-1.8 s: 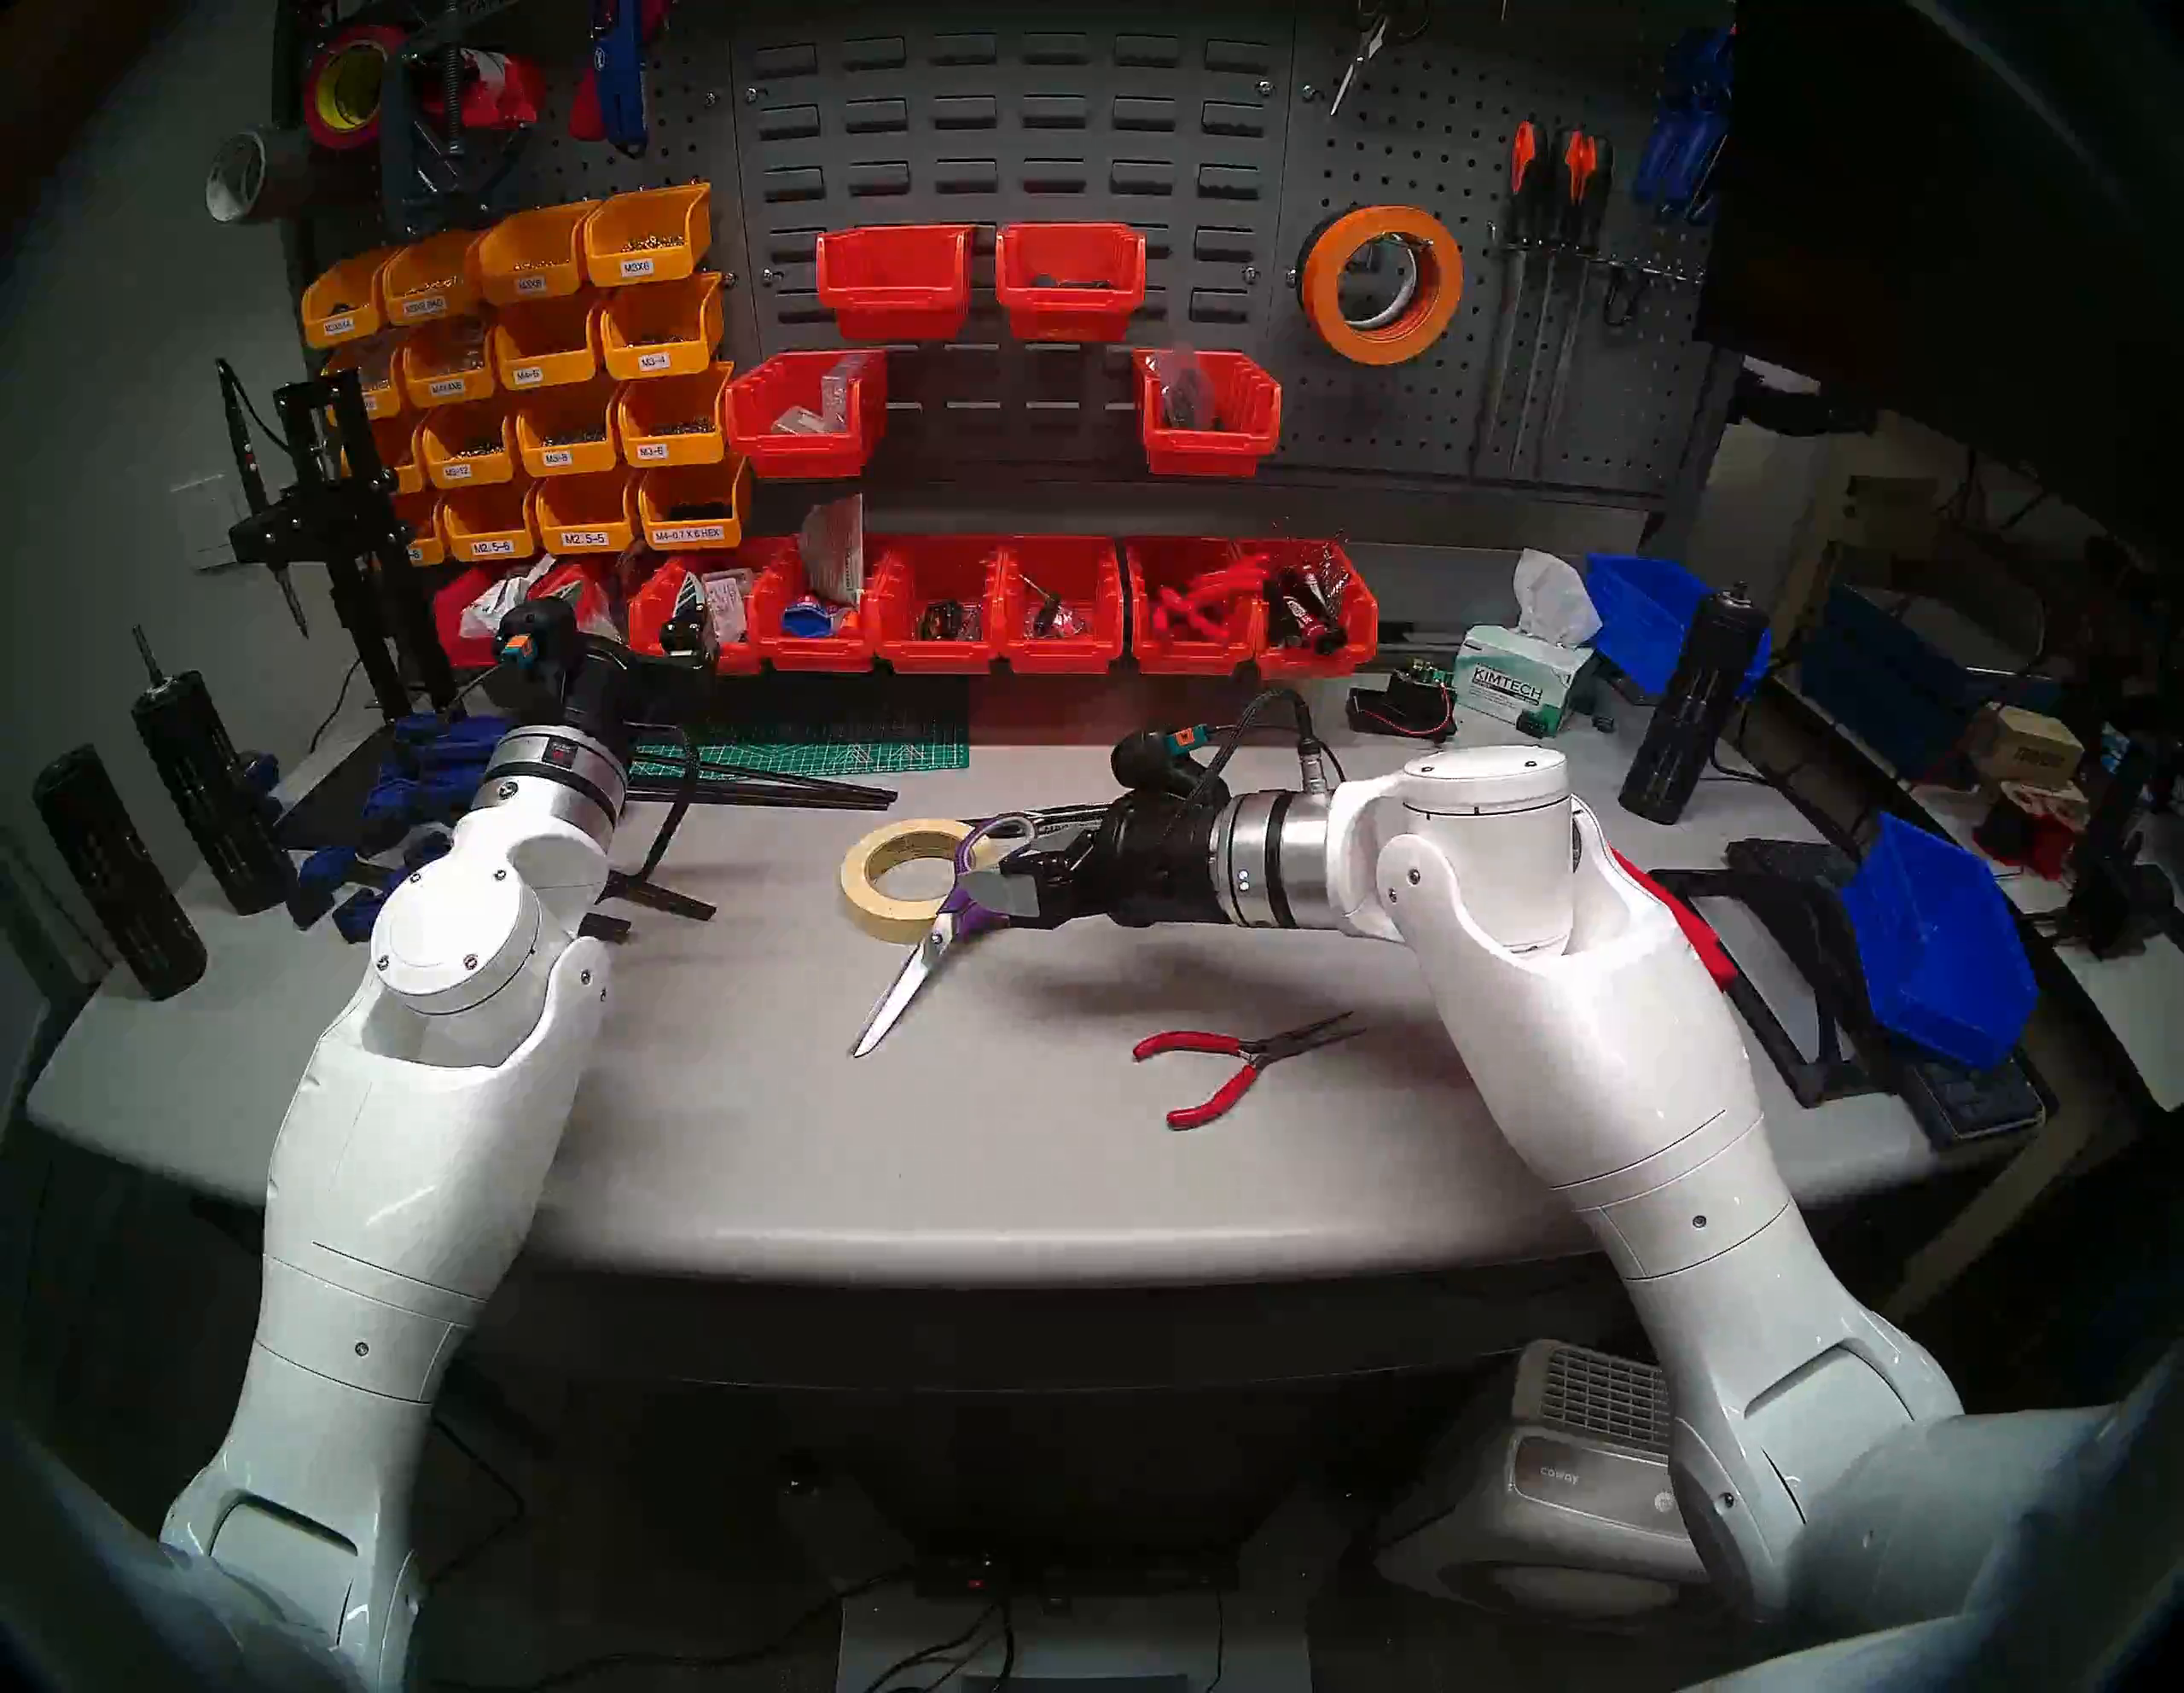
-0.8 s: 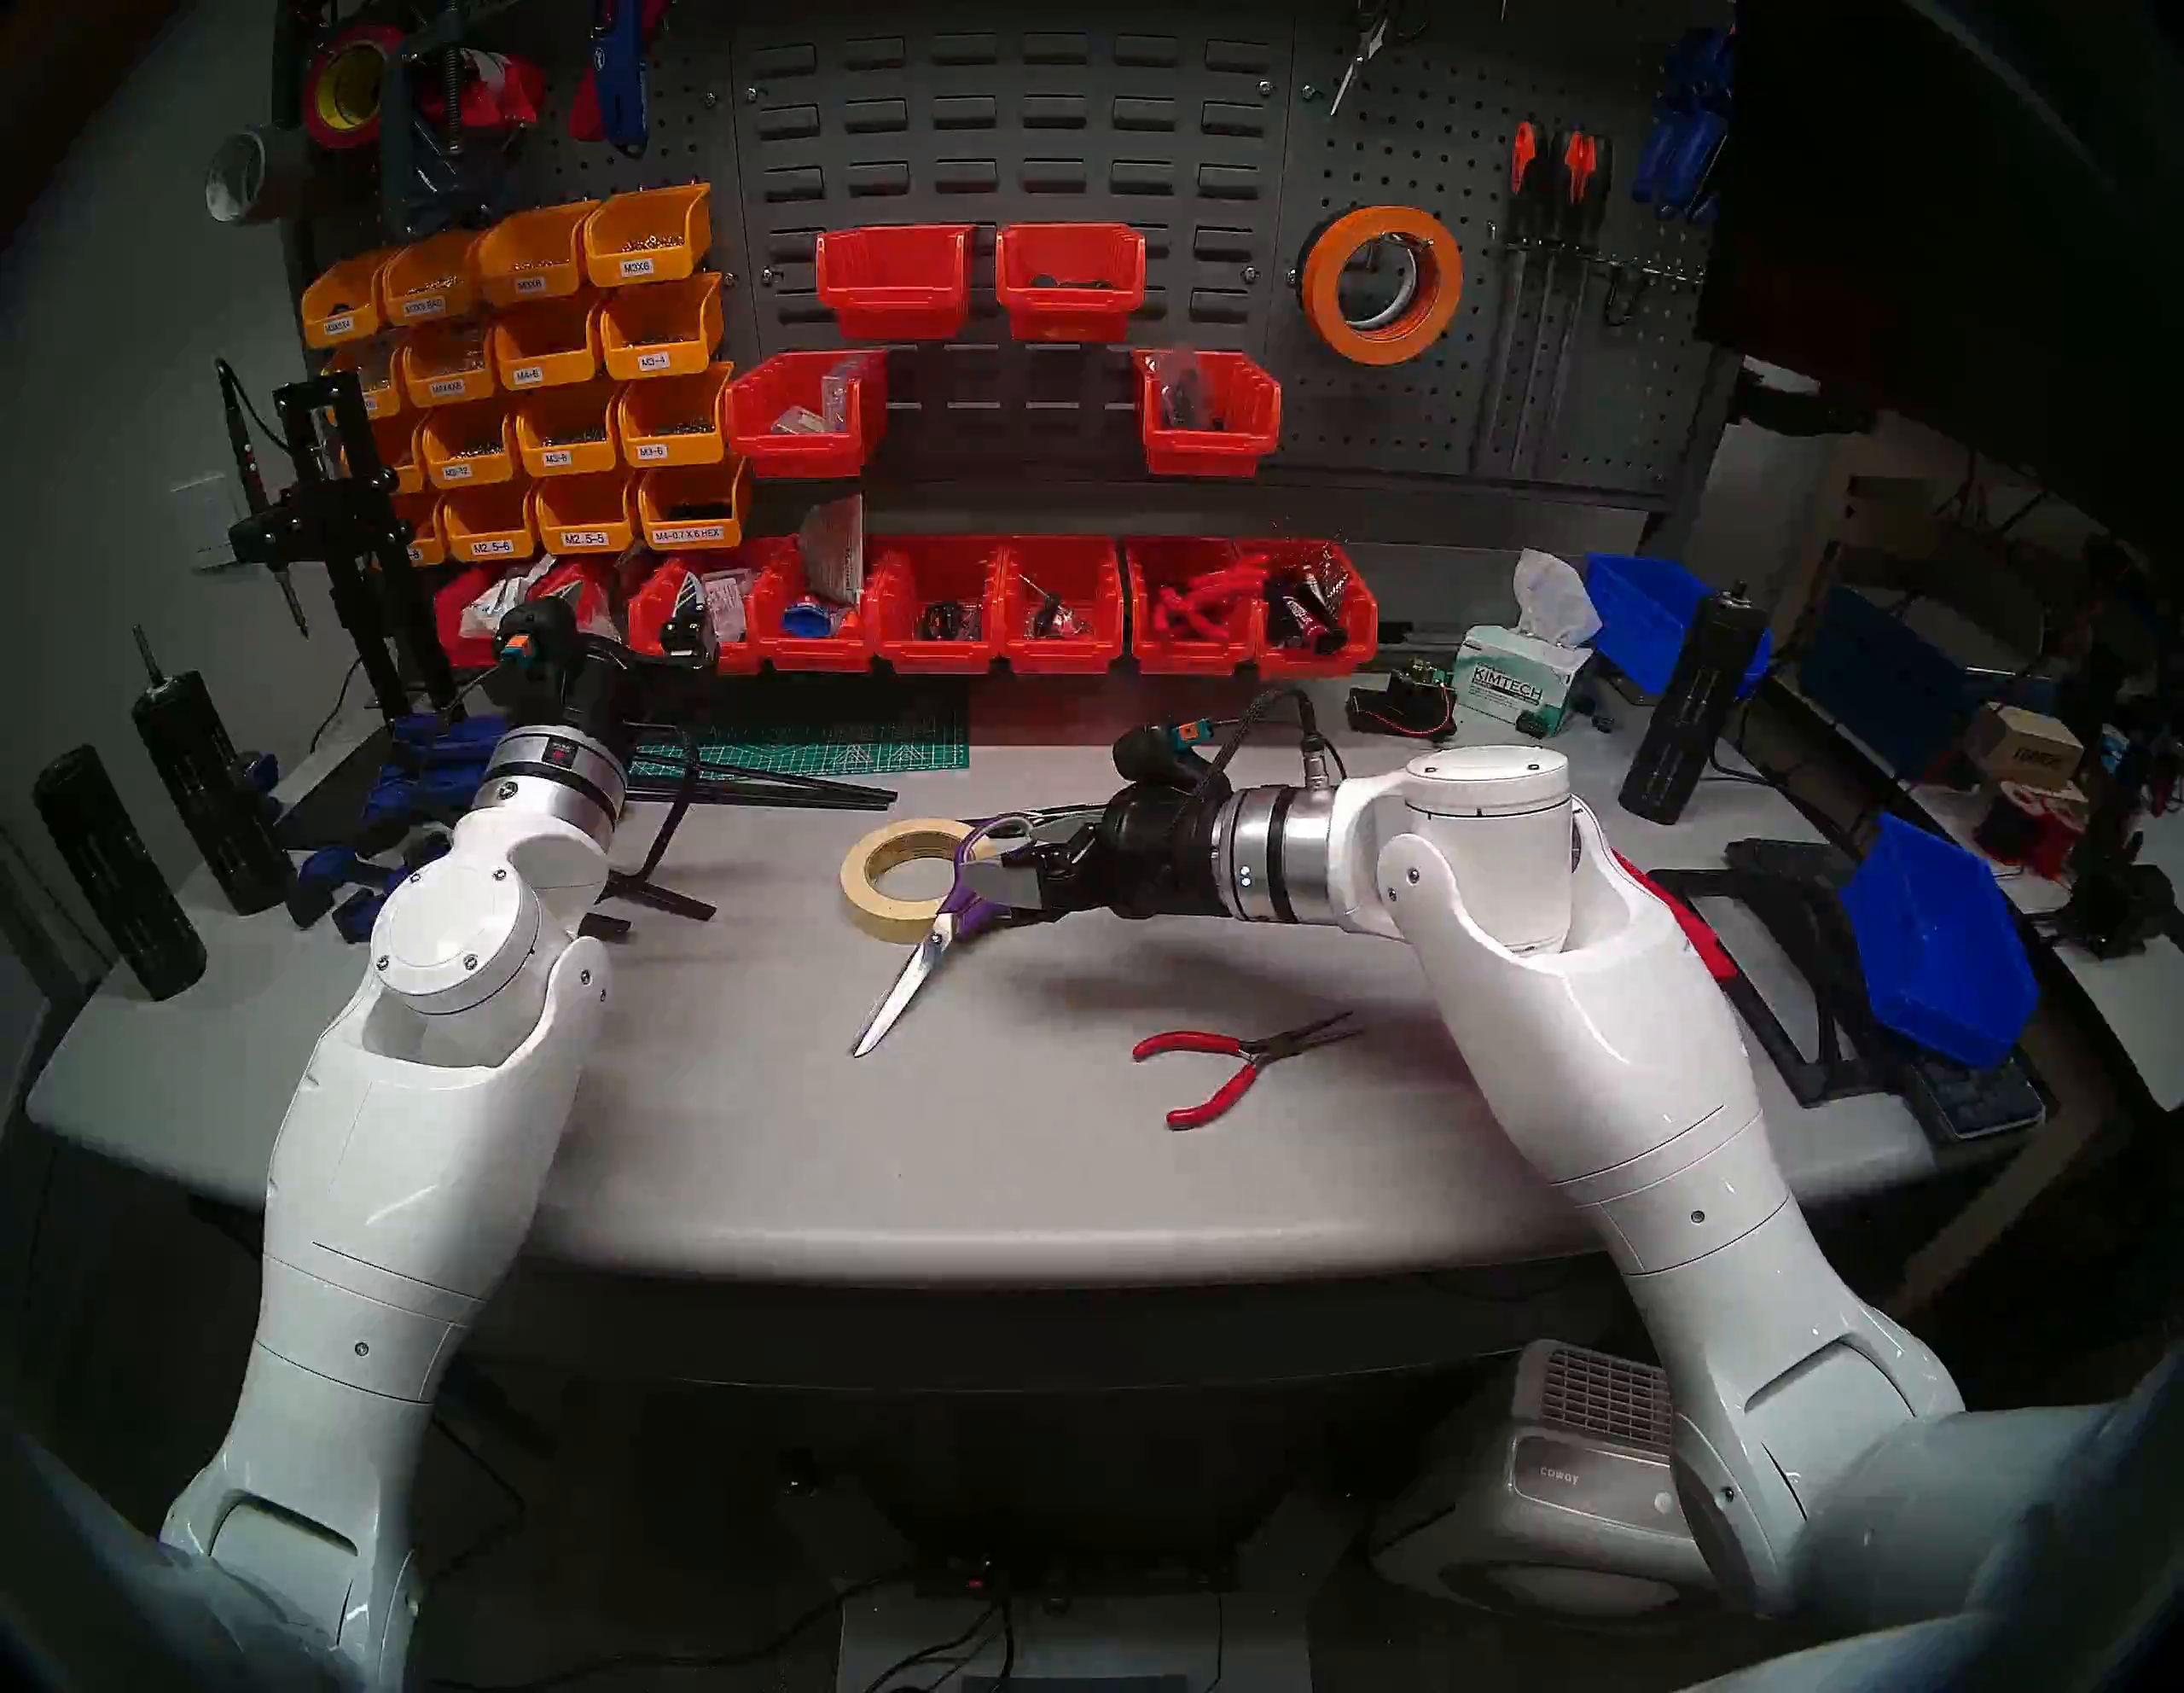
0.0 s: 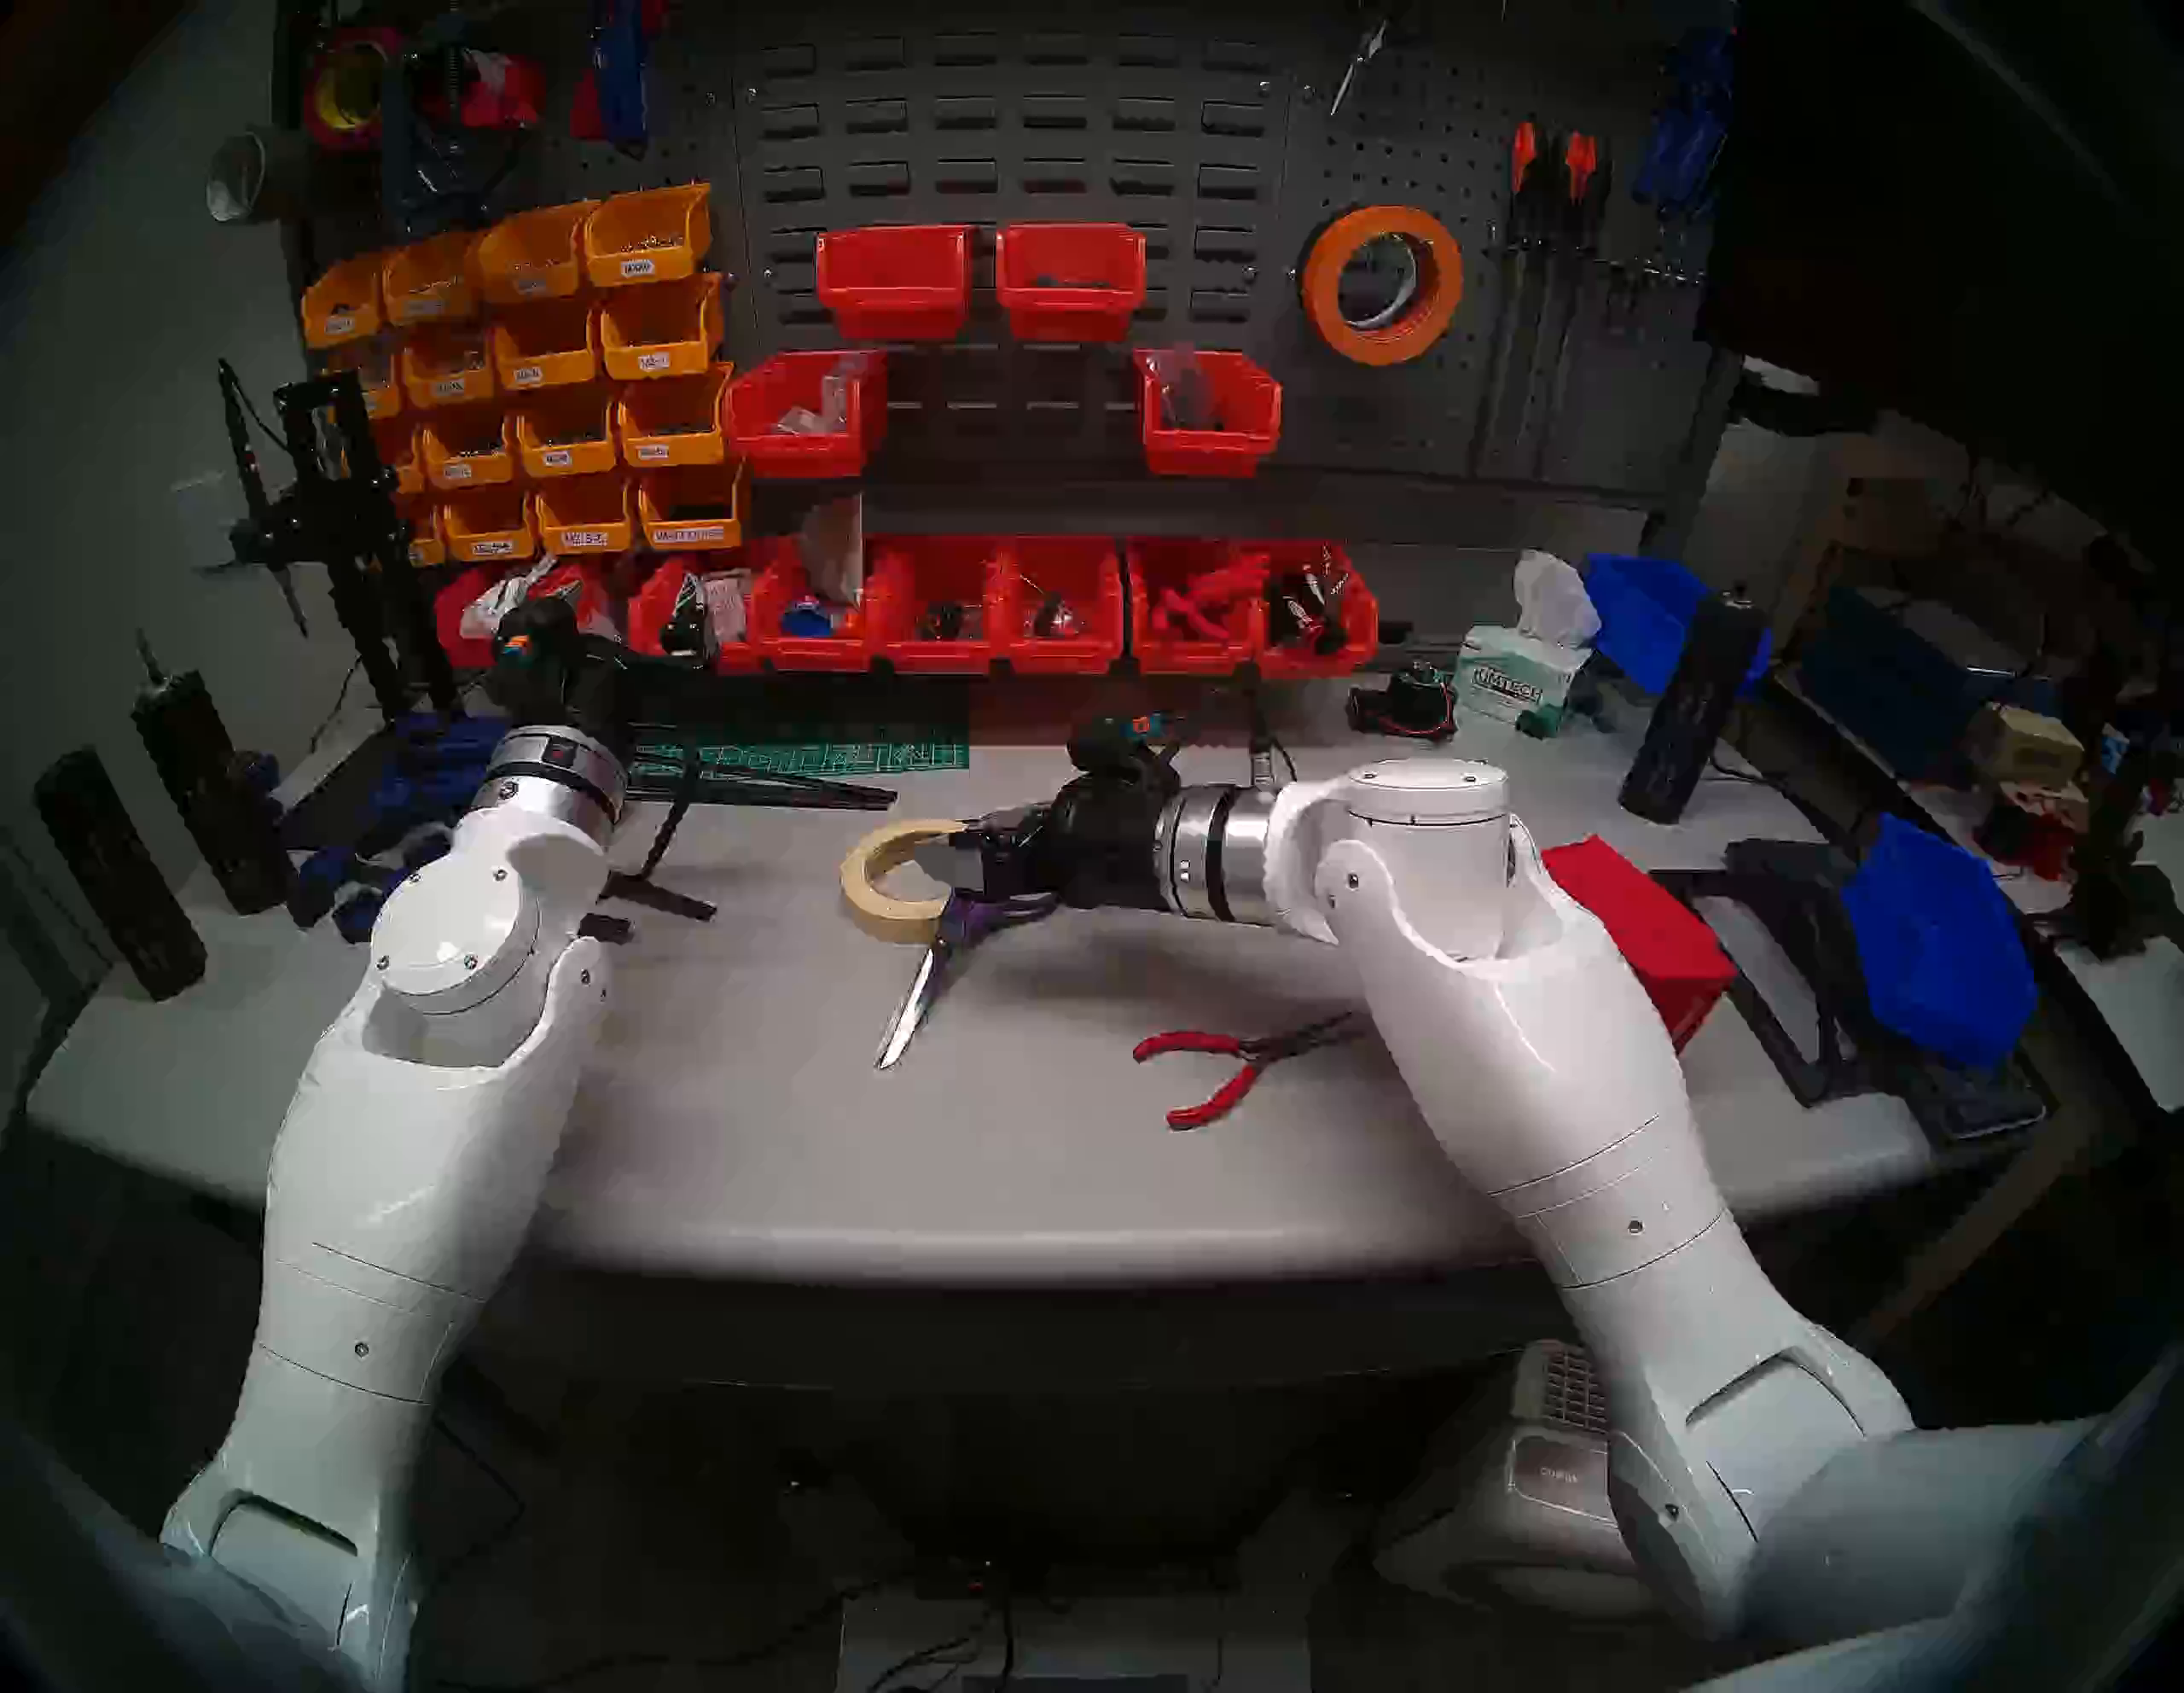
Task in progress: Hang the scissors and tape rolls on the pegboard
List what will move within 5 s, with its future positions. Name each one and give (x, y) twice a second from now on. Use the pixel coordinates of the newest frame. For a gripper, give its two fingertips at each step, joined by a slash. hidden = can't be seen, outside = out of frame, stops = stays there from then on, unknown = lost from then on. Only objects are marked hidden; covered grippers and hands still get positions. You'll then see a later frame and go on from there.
robot's right gripper: (1032, 832)/(961, 859) (1017, 858)/(946, 886) (1015, 862)/(943, 890) (981, 868)/(906, 898) (979, 865)/(903, 894) (978, 859)/(901, 889) (989, 859)/(911, 892) (1019, 869)/(941, 902) (1015, 877)/(938, 910) (982, 875)/(907, 911) (978, 869)/(903, 904)

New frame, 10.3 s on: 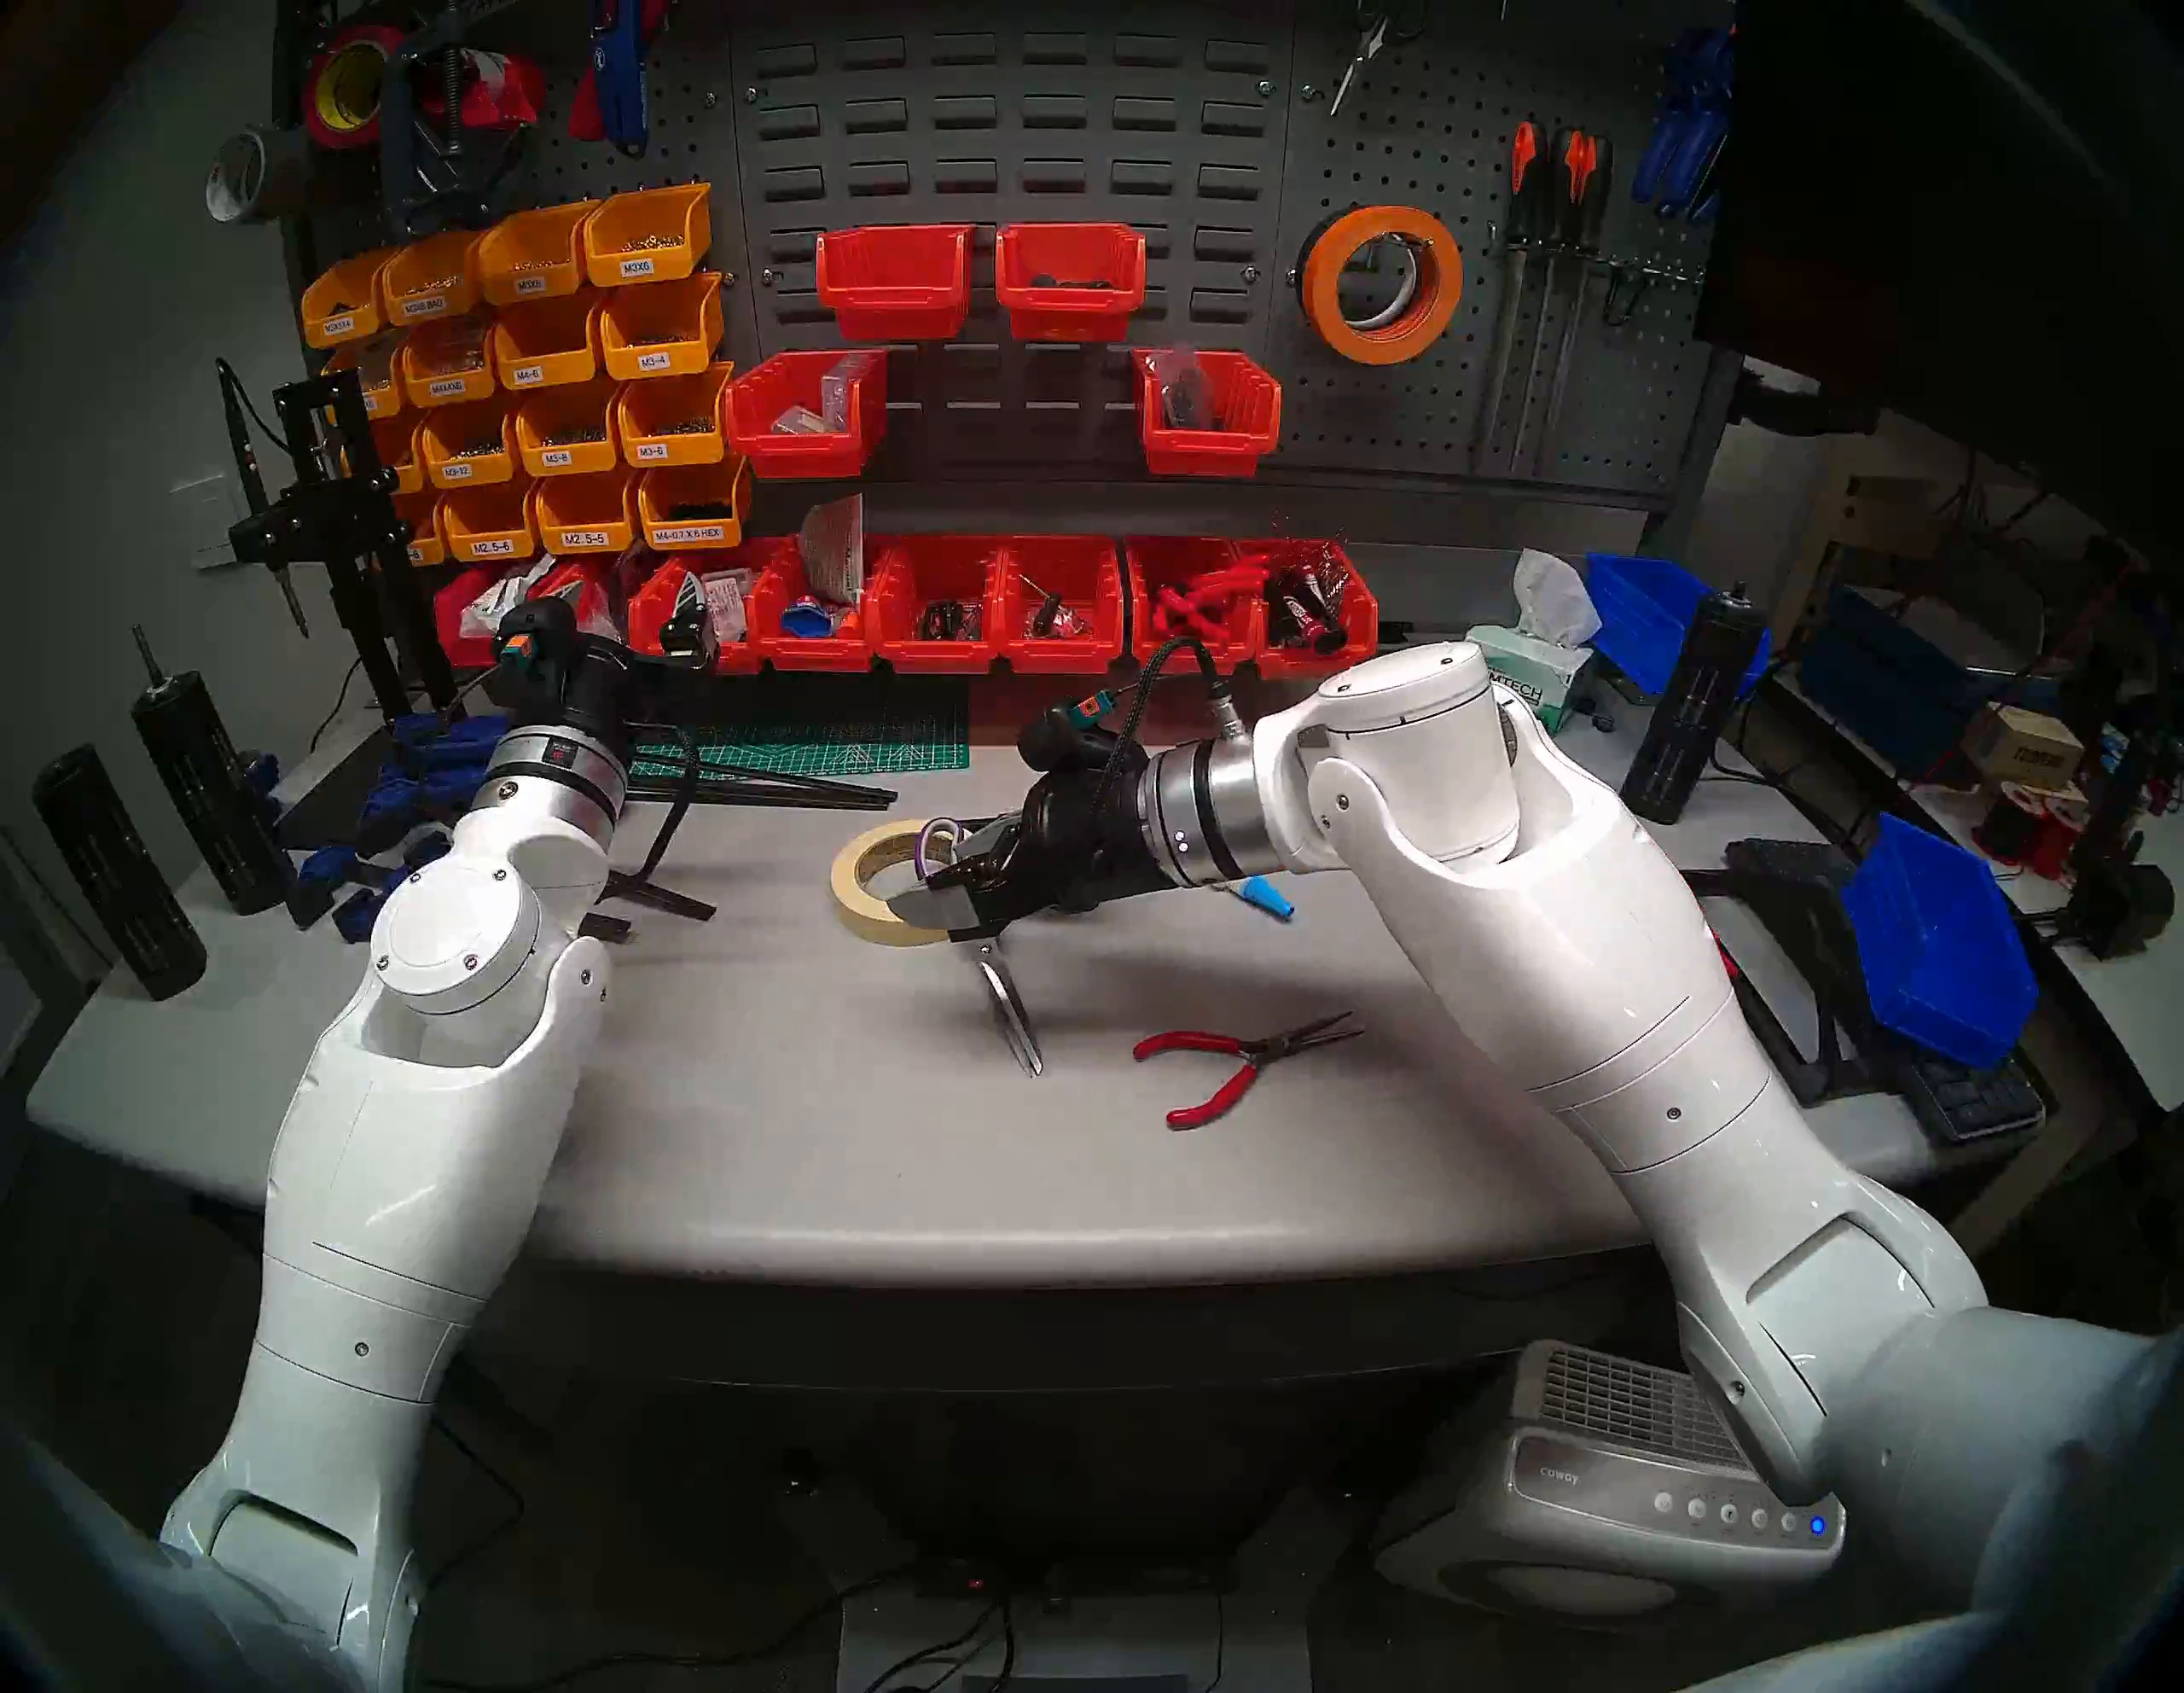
robot's right gripper: (1006, 847)/(948, 898) (1000, 850)/(948, 907) (979, 856)/(931, 918) (957, 866)/(914, 933) (975, 854)/(924, 912) (982, 863)/(930, 919) (968, 870)/(920, 931) (943, 868)/(898, 934) (968, 842)/(915, 901) (987, 857)/(930, 912) (1025, 860)/(963, 913)

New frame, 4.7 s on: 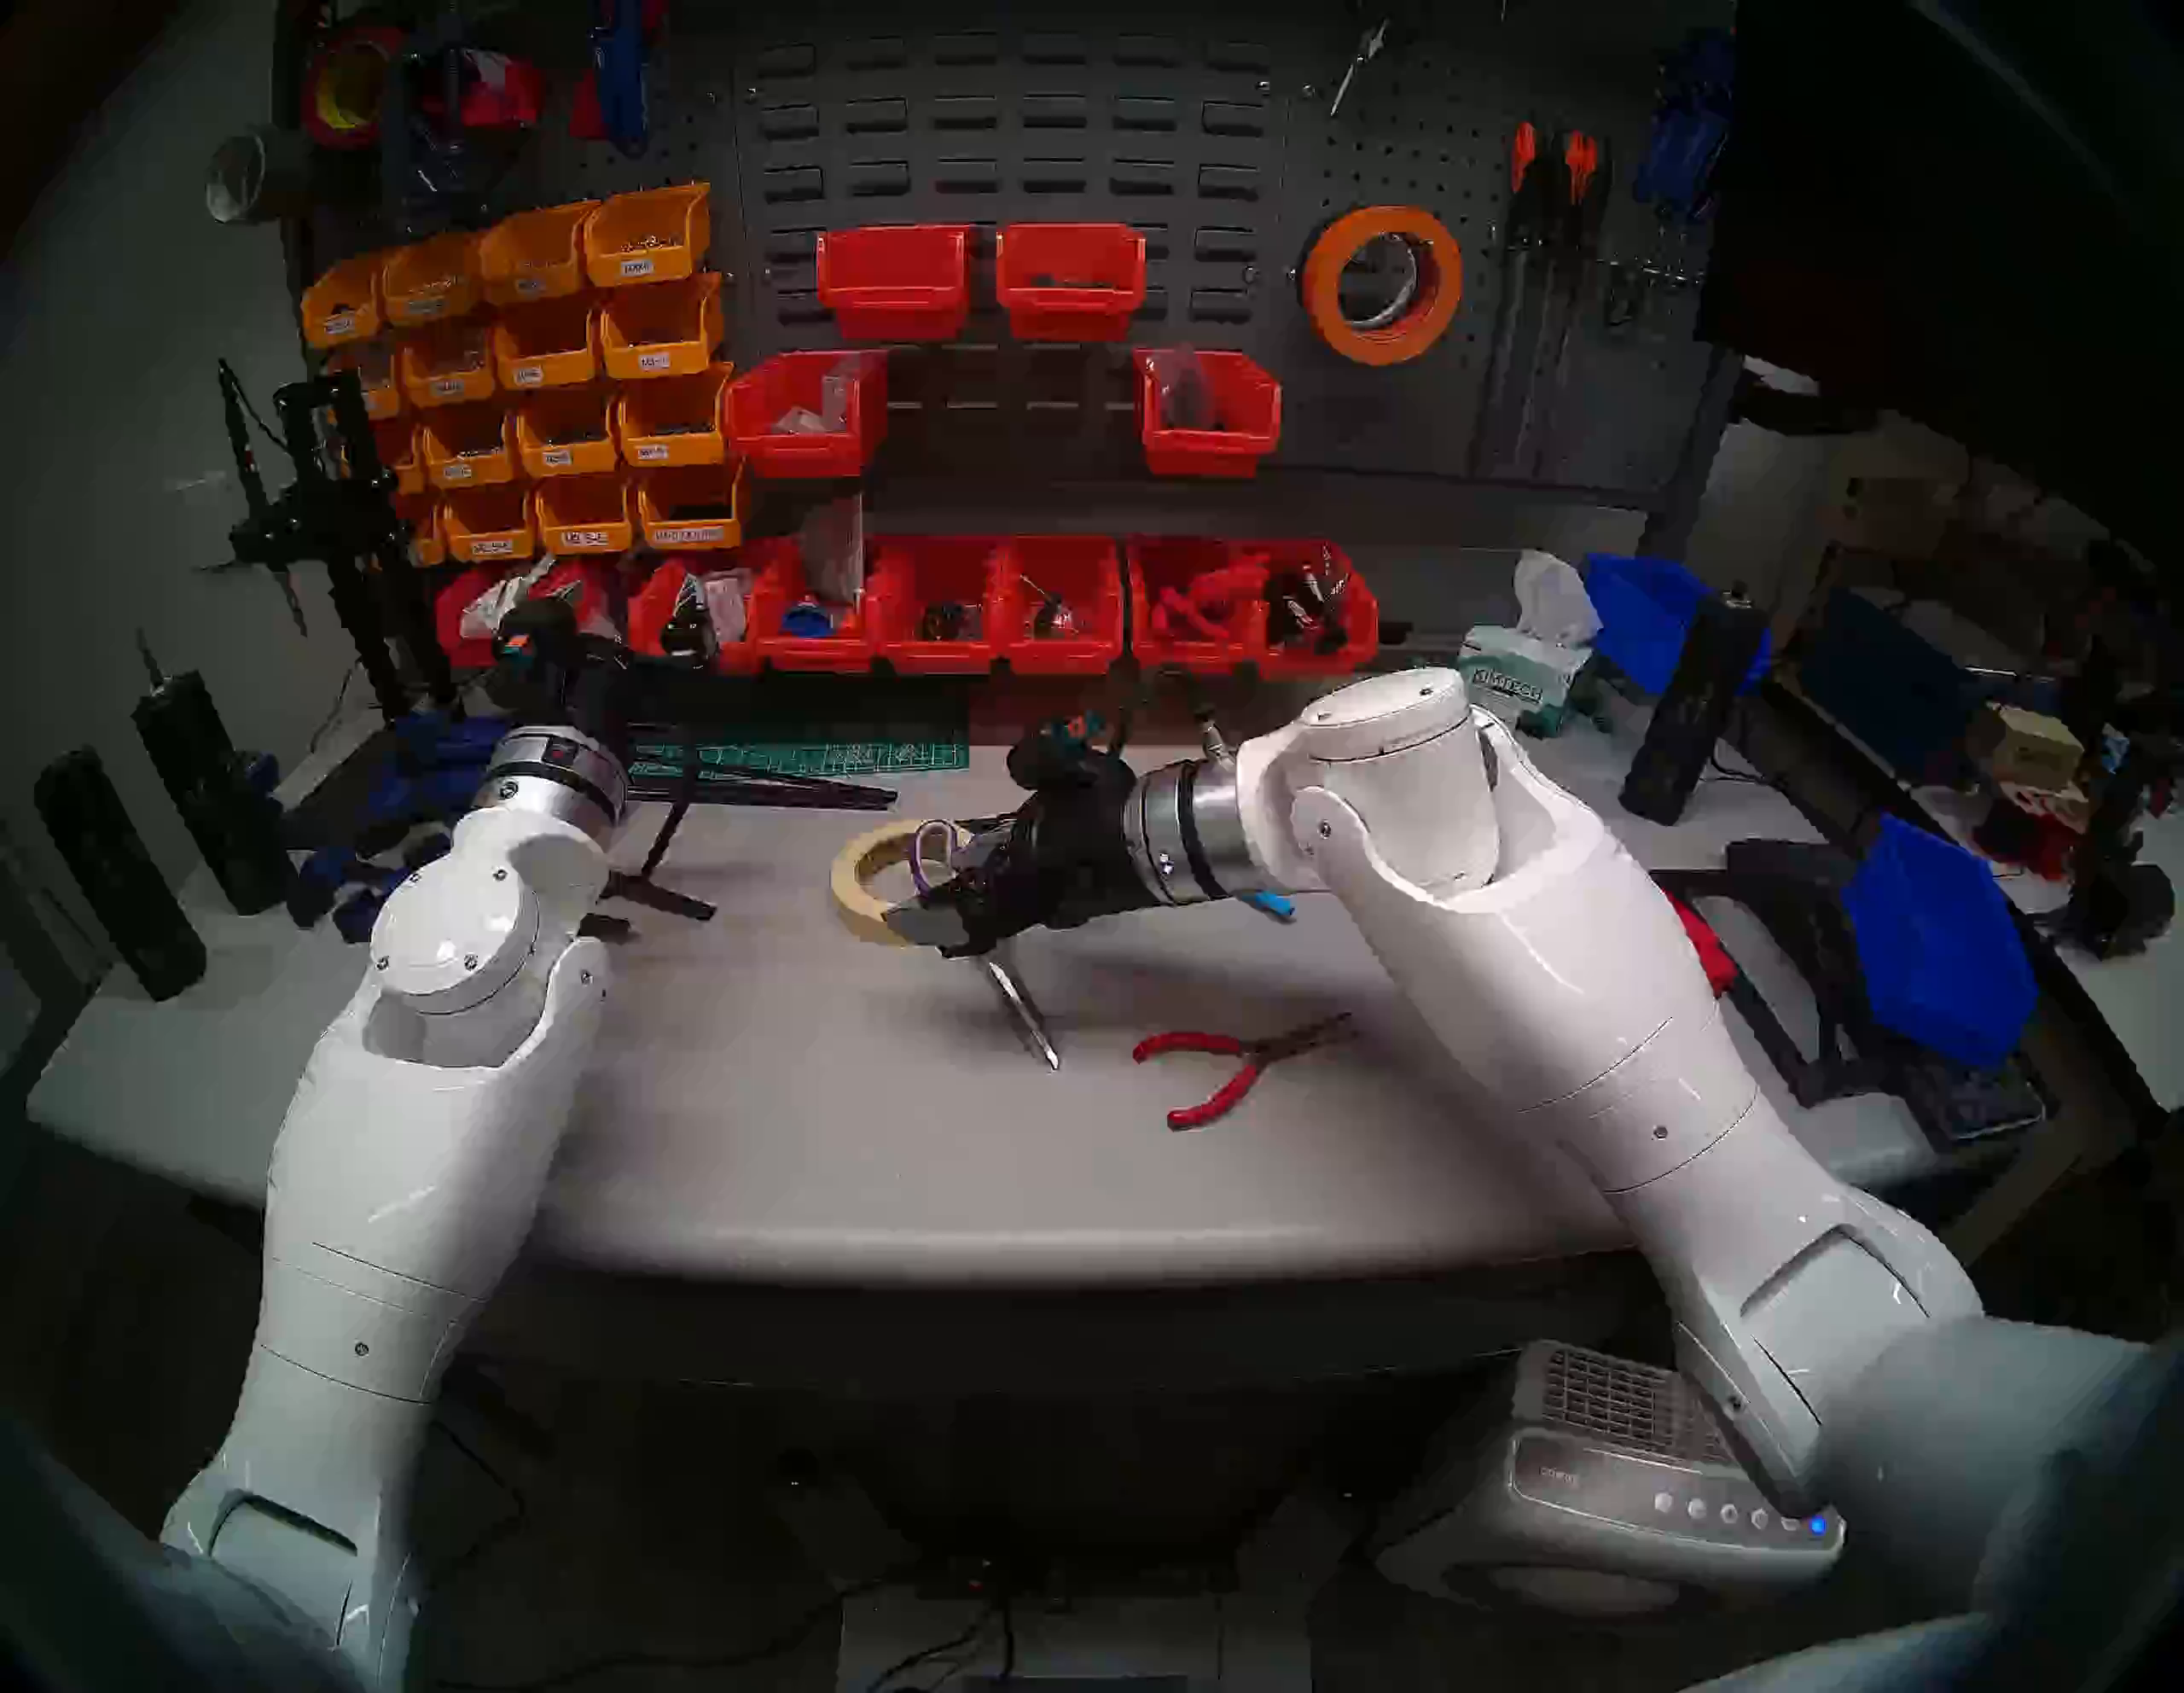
robot's right gripper: (999, 859)/(939, 913) (1038, 852)/(973, 904) (1030, 868)/(962, 920) (1045, 875)/(976, 928) (1062, 897)/(994, 951) (1067, 920)/(1000, 972) (1062, 933)/(994, 982) (1042, 946)/(972, 992) (1043, 944)/(972, 989) (1046, 936)/(976, 979) (1008, 948)/(1006, 949)

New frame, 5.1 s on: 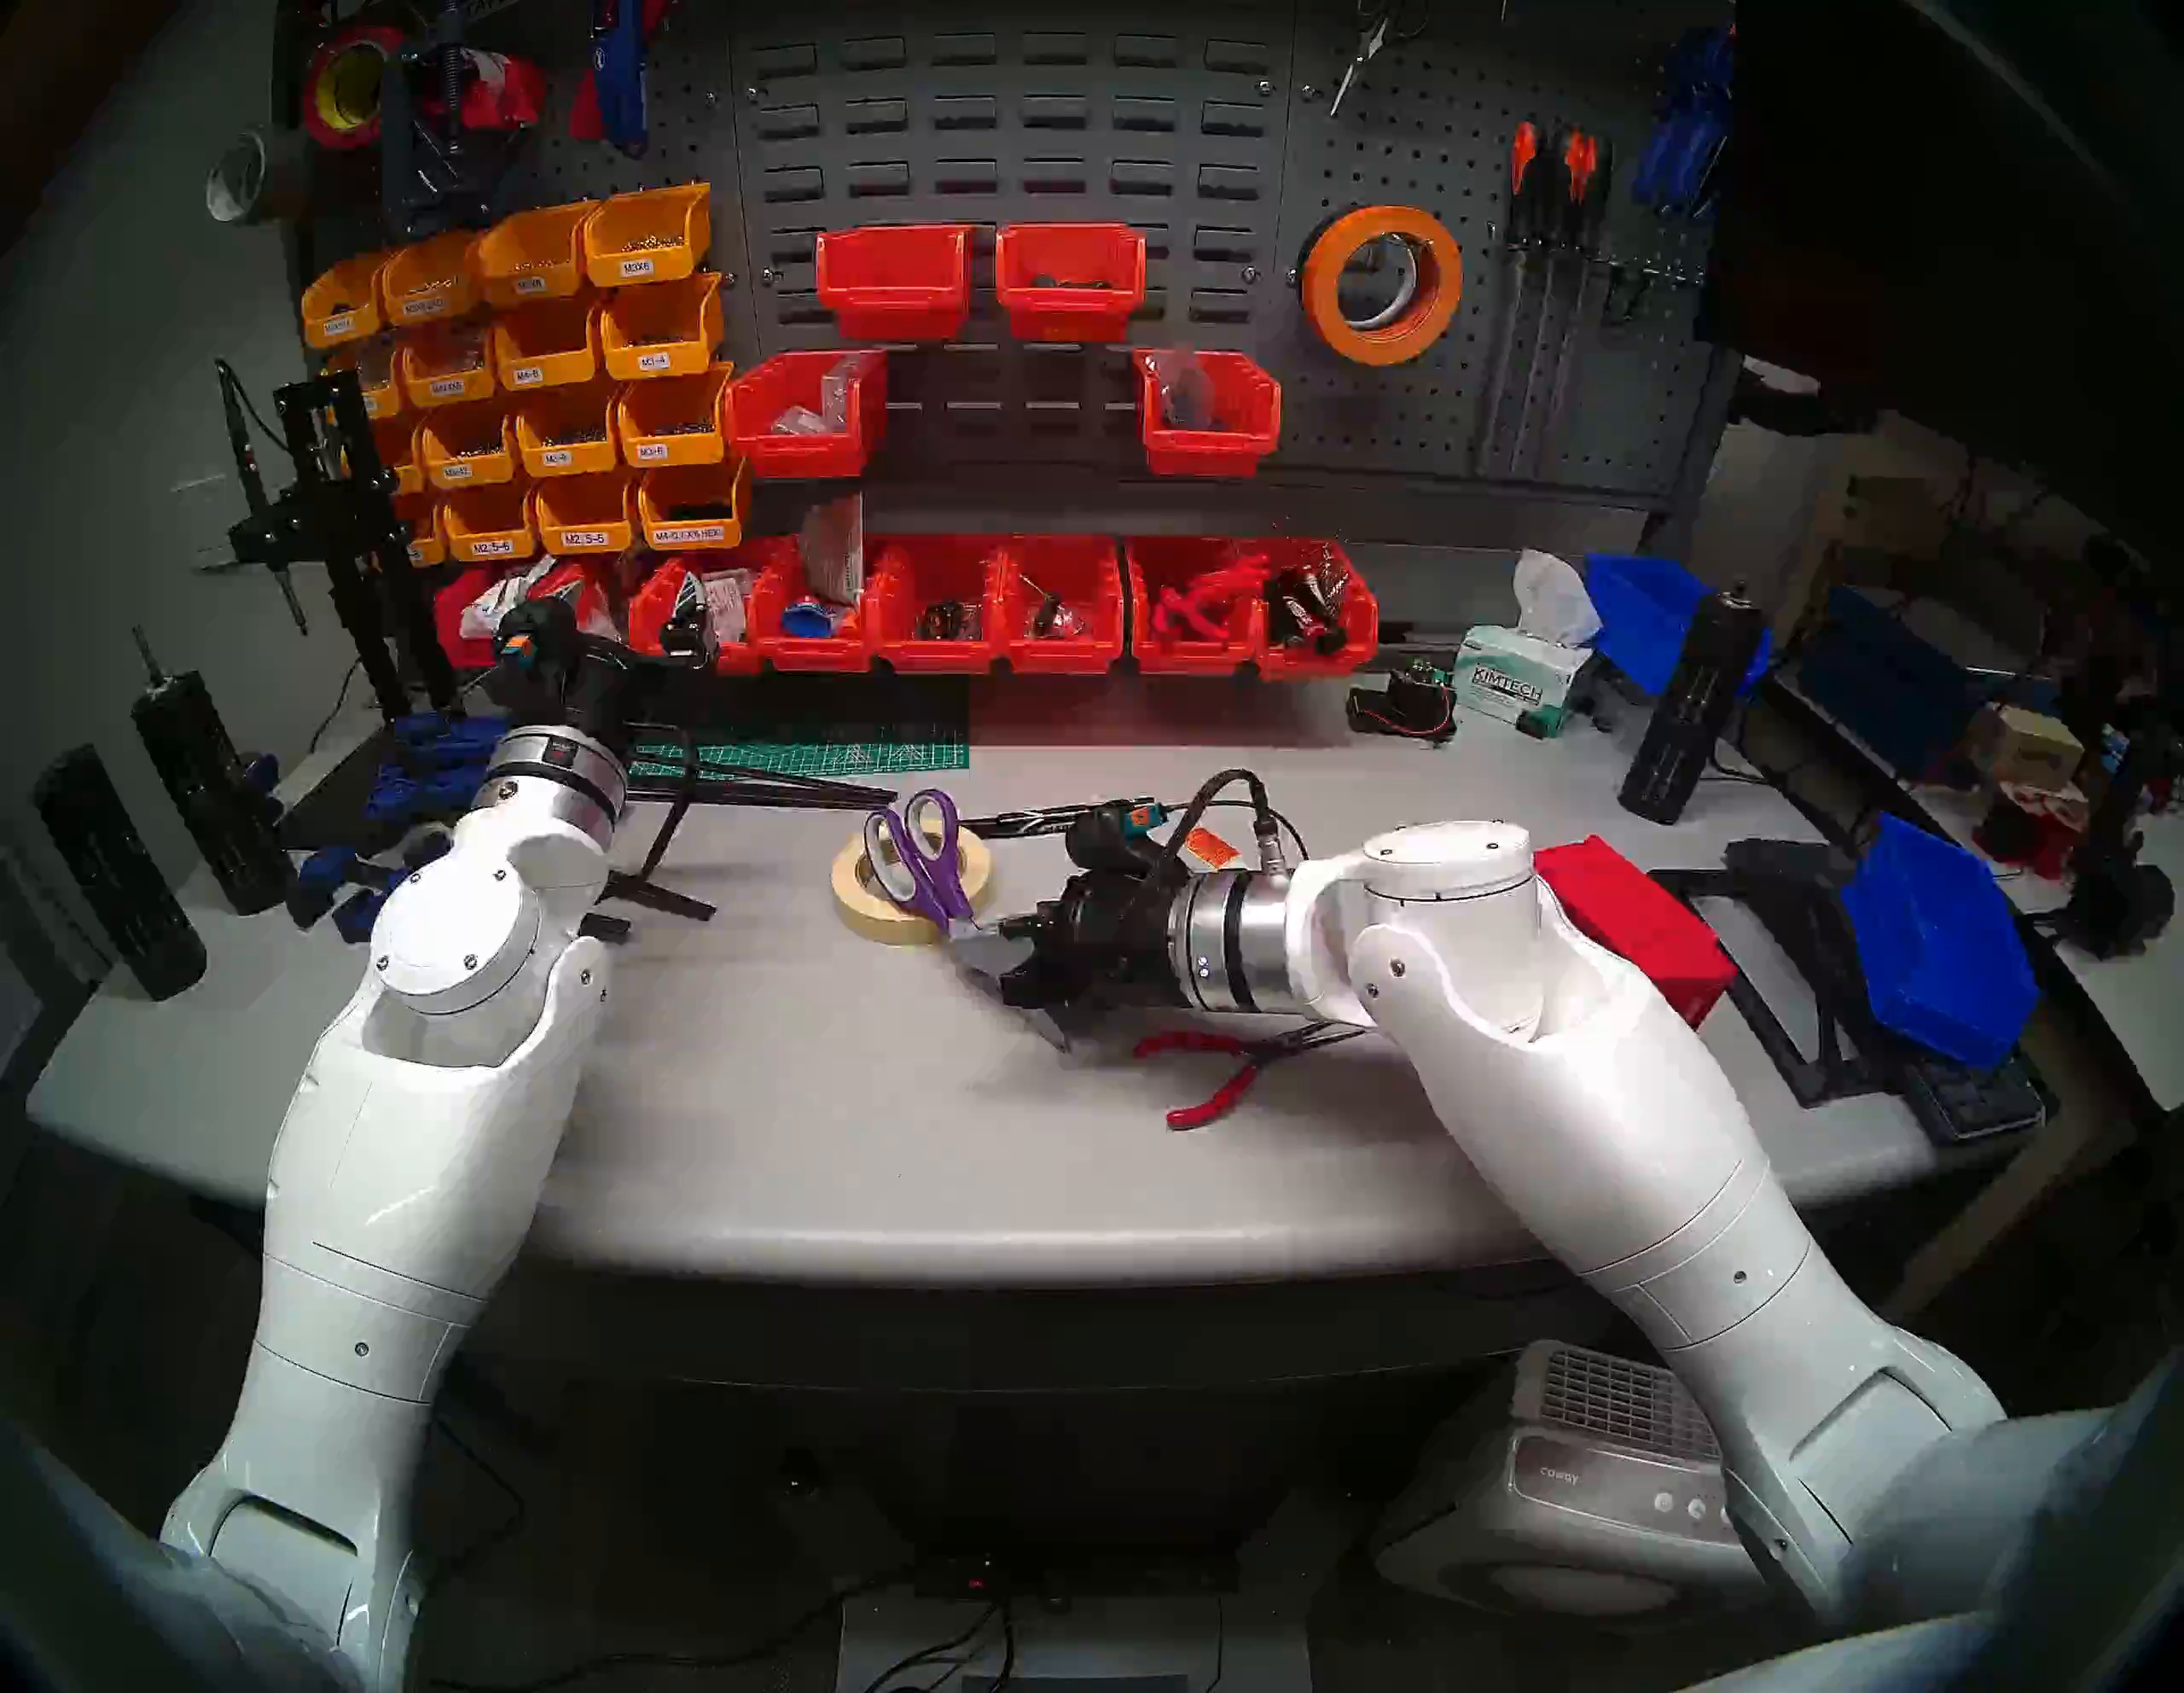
purple-handled scissors: (952, 905) (955, 891) (962, 812) stops
robot's right gripper: (1008, 948)/(1006, 949) (1011, 934)/(1010, 935) (1021, 864)/(1019, 865) stops

